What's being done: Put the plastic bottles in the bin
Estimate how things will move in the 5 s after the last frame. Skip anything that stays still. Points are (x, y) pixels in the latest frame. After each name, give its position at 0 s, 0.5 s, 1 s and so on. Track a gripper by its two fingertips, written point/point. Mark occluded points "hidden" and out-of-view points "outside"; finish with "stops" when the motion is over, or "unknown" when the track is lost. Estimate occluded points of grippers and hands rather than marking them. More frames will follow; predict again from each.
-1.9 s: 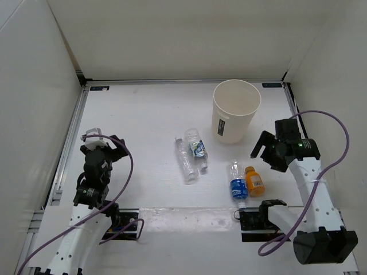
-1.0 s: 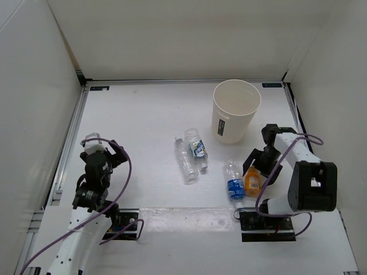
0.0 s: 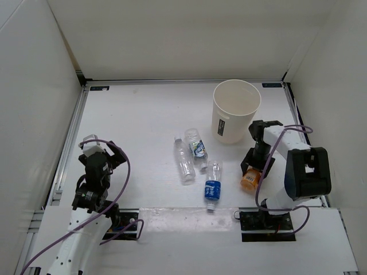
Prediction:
orange juice bottle: (252, 178) (267, 157) (268, 98) (244, 85) (232, 112) (233, 114) hidden hidden hidden hidden hidden
clear unlabelled bottle: (184, 161) (179, 162) (173, 163) (166, 164) (157, 167) (154, 167) (150, 163) (159, 115) (193, 50) (241, 66) (240, 85)
clear bottle with blue label: (213, 186) (212, 184) (218, 194) (218, 192) (215, 186) (218, 192) (218, 193) (216, 187) (218, 191) (218, 192) (216, 186)
robot's left gripper: (101, 157)/(119, 148) (101, 156)/(119, 148) (113, 151)/(130, 144) (125, 146)/(140, 139) (129, 154)/(143, 145) (139, 160)/(153, 153) (145, 165)/(159, 161) (155, 129)/(167, 128) (191, 50)/(203, 51) (237, 65)/(248, 68) (236, 79)/(249, 82)
robot's right gripper: (246, 177)/(259, 183) (260, 154)/(272, 163) (266, 95)/(278, 105) (237, 81)/(250, 88) (233, 86)/(251, 94) (241, 79)/(259, 89) (248, 91)/(265, 102) (267, 96)/(282, 110) (267, 92)/(282, 106) (272, 93)/(288, 106) (271, 94)/(288, 106)

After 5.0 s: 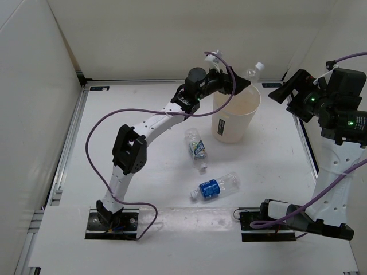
clear unlabelled bottle: (240, 84) (239, 107) stops
clear bottle with blue label: (216, 186) (218, 191) (218, 191) (217, 188) (218, 193) (219, 201) stops
robot's left gripper: (236, 79)/(249, 82) (193, 75)/(208, 83) (197, 158)/(202, 175) (204, 171)/(208, 187) (216, 167)/(221, 182) (219, 176)/(224, 191) (223, 168)/(229, 185) (220, 154)/(224, 174) (217, 178)/(216, 198) (225, 181)/(226, 201) (223, 194)/(224, 213)
robot's right gripper: (271, 94)/(288, 106) (275, 101)/(292, 115) (271, 116)/(287, 131) (272, 128)/(287, 144) (270, 135)/(287, 150) (268, 135)/(288, 146) (269, 137)/(290, 147) (272, 139)/(292, 151) (267, 145)/(285, 157) (264, 145)/(282, 157) (259, 150)/(278, 161)

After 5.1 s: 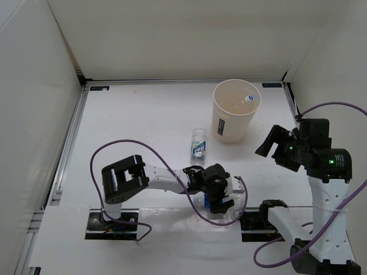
clear bottle with blue label: (219, 201) (217, 169) (210, 65) (233, 63) (239, 68) (242, 95) (238, 116) stops
robot's left gripper: (224, 194)/(226, 212) (220, 175)/(223, 184) (215, 52)/(223, 62) (237, 68)/(239, 71) (243, 62)/(246, 67) (244, 73)/(249, 77) (232, 72)/(238, 77) (220, 95)/(227, 101) (198, 135)/(207, 139) (187, 121)/(202, 128) (178, 130)/(195, 127)
robot's right gripper: (257, 151)/(276, 161) (259, 150)/(281, 158) (271, 140)/(288, 154) (275, 126)/(291, 141) (275, 121)/(292, 136) (275, 117)/(292, 131) (273, 114)/(289, 128) (267, 107)/(280, 123) (255, 108)/(264, 124) (260, 112)/(272, 127) (262, 110)/(276, 125)

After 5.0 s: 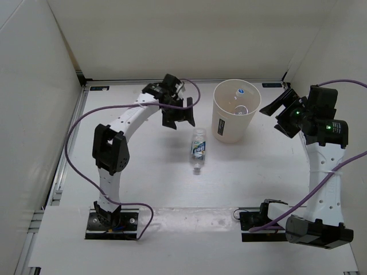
clear bottle with green-blue-white label: (198, 150) (198, 150) (198, 150) (195, 147) (183, 131) (191, 83) (208, 51) (235, 77) (232, 84) (228, 104) (227, 105)
robot's left gripper: (177, 128)/(194, 125) (185, 136)/(202, 134) (193, 143)/(209, 141) (191, 143)/(203, 141) (177, 128)/(188, 126) (184, 78)/(196, 78) (201, 41)/(213, 44) (227, 69)/(237, 75) (226, 74)/(235, 80) (214, 79)/(228, 87) (114, 76)/(136, 75)
robot's right gripper: (262, 110)/(276, 125) (260, 113)/(274, 127) (255, 114)/(271, 127) (250, 114)/(267, 125) (253, 113)/(269, 124) (252, 111)/(268, 122) (256, 108)/(271, 121) (258, 107)/(273, 120) (257, 108)/(272, 120) (257, 108)/(272, 120) (263, 112)/(279, 125)

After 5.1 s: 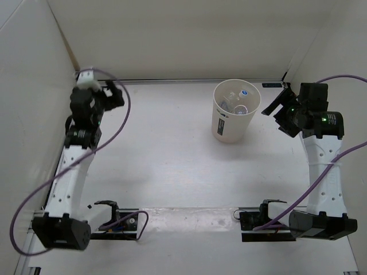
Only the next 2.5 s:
robot's left gripper: (101, 94)/(122, 90) (91, 136)/(110, 129) (91, 143)/(109, 134) (90, 156)/(107, 145) (94, 147)/(112, 139) (103, 139)/(121, 137)
robot's right gripper: (264, 112)/(280, 126) (266, 113)/(281, 129) (266, 115)/(280, 131) (264, 120)/(279, 135) (266, 119)/(280, 135) (269, 120)/(283, 136)

